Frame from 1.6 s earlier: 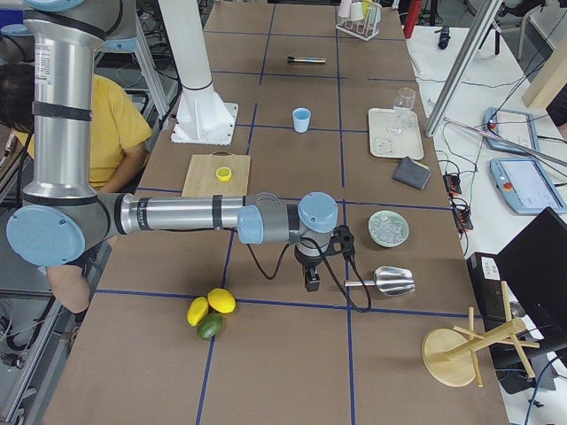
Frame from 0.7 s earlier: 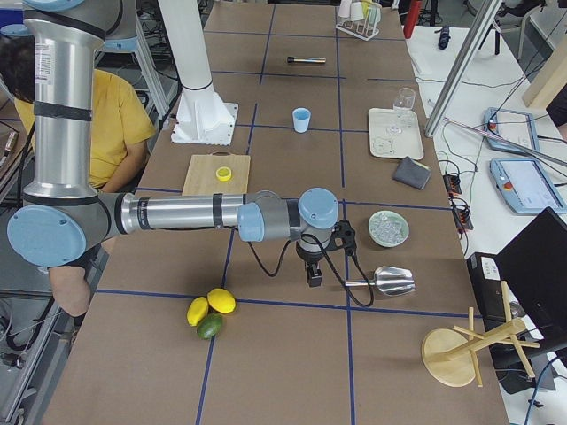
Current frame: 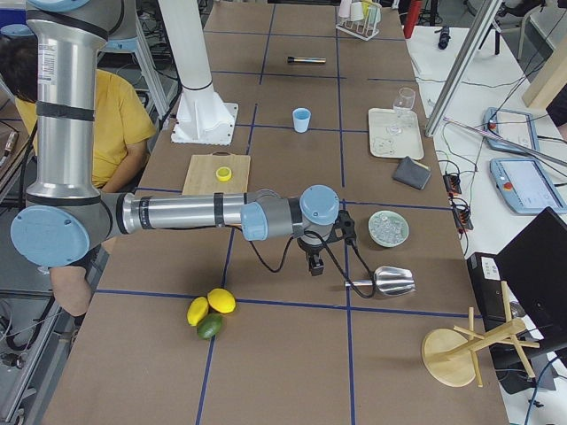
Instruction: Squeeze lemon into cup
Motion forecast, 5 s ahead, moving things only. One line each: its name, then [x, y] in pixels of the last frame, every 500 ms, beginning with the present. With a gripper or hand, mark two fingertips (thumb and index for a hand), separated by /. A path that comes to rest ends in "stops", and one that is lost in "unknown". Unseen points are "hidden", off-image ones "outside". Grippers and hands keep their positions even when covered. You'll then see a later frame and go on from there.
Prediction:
robot's left gripper: outside outside outside/[320, 2] [324, 2]/[321, 6] stops
robot's right gripper: [304, 240]/[312, 268] [302, 233]/[310, 260] [284, 193]/[291, 217] [263, 167]/[266, 190] [240, 154]/[241, 175] [227, 158]/[225, 177] [223, 164]/[219, 182] [225, 165]/[221, 182] [227, 166]/[222, 182] [227, 169]/[224, 181] [230, 168]/[227, 179]

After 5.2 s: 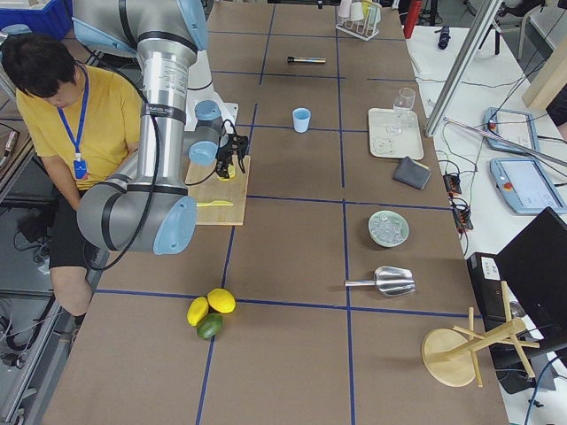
yellow lemon slice: [229, 171] [230, 168] [232, 164] [250, 141] [272, 120] [293, 107] [299, 110] [302, 112] hidden hidden hidden
human hand on the left: outside outside outside outside [92, 210]/[96, 223] [92, 208]/[96, 221] [90, 202]/[96, 216] [89, 199]/[96, 213] stops
human hand on the right: outside outside outside outside [83, 211]/[85, 223] [82, 209]/[84, 221] [79, 205]/[81, 216] [77, 202]/[79, 213] stops
robot's left gripper: [324, 5]/[320, 9] [324, 5]/[320, 9] [324, 5]/[320, 9] [324, 5]/[320, 9] [324, 4]/[320, 8] [324, 4]/[320, 8] [324, 4]/[320, 8] [324, 4]/[320, 8] [323, 13]/[319, 18] [318, 42]/[316, 49] [316, 51]/[315, 58]
robot's right gripper: [231, 167]/[227, 178] [230, 165]/[227, 175] [232, 159]/[229, 169] [247, 141]/[243, 151] [275, 114]/[271, 124] [296, 103]/[292, 111] [305, 103]/[301, 112] [304, 102]/[298, 114] [309, 99]/[302, 112] [317, 109]/[310, 125] [317, 115]/[310, 133]

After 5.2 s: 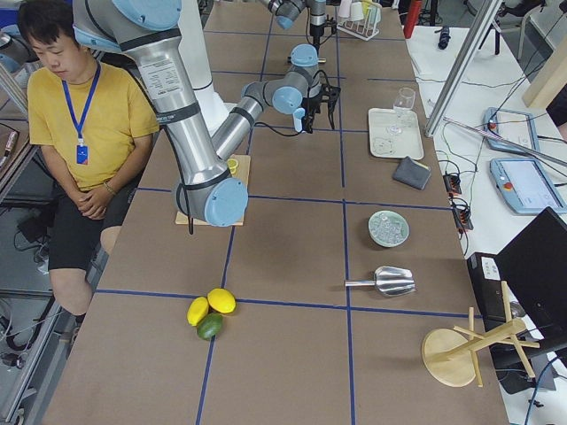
robot's left gripper: [315, 53]/[315, 60] [315, 56]/[314, 63] [315, 59]/[314, 62] [321, 58]/[320, 60] [323, 67]/[320, 68] [323, 69]/[319, 71] [321, 74]/[318, 75] [324, 80]/[322, 83] [322, 88]/[320, 91] [317, 97]/[314, 99] [315, 98]/[313, 101]
robot's right gripper: [317, 114]/[310, 132] [316, 115]/[309, 133] [316, 115]/[309, 133] [316, 115]/[309, 133] [318, 119]/[310, 138] [322, 129]/[316, 148] stops

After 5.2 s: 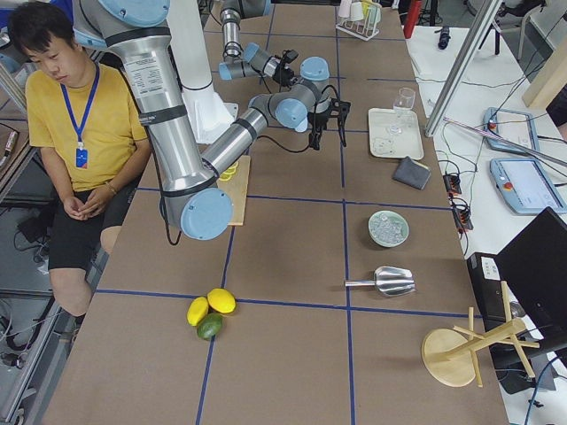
steel muddler with black tip: hidden hidden hidden [325, 75] [319, 67] [313, 59] stops
robot's left gripper: [315, 97]/[313, 100] [317, 80]/[314, 83] [329, 78]/[325, 80] [331, 74]/[328, 77] [322, 65]/[320, 67] [318, 57]/[317, 61] [319, 53]/[319, 56] [319, 53]/[319, 56] [319, 53]/[318, 57] [319, 54]/[318, 57] [320, 49]/[319, 59]

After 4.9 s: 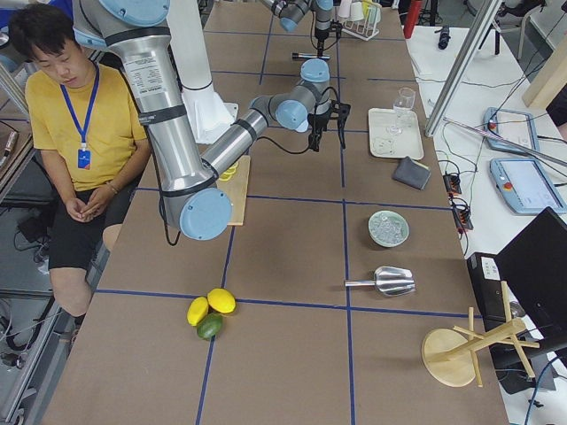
robot's left gripper: [319, 50]/[318, 59] [328, 38]/[326, 48] [333, 8]/[328, 16] outside outside outside outside outside outside stops
robot's right gripper: [323, 132]/[316, 150] [321, 132]/[314, 151] [319, 150]/[316, 171] [316, 194]/[318, 218] [306, 230]/[312, 257] [286, 249]/[292, 278] [286, 253]/[291, 282] [286, 253]/[288, 283] [286, 254]/[289, 284] [289, 255]/[292, 285] [294, 256]/[296, 286]

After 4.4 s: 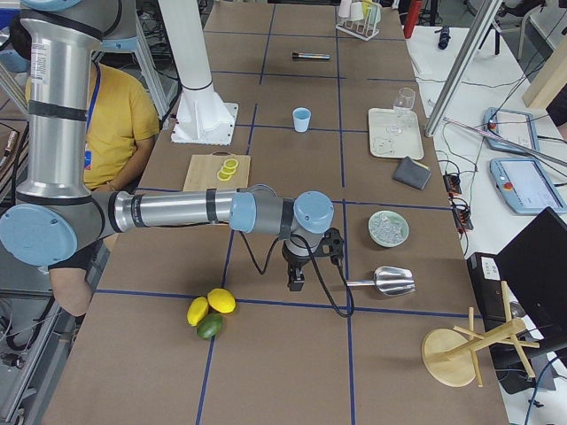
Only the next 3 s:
robot's right gripper: [289, 255]/[292, 285] [293, 256]/[295, 287] [298, 253]/[301, 283] stops

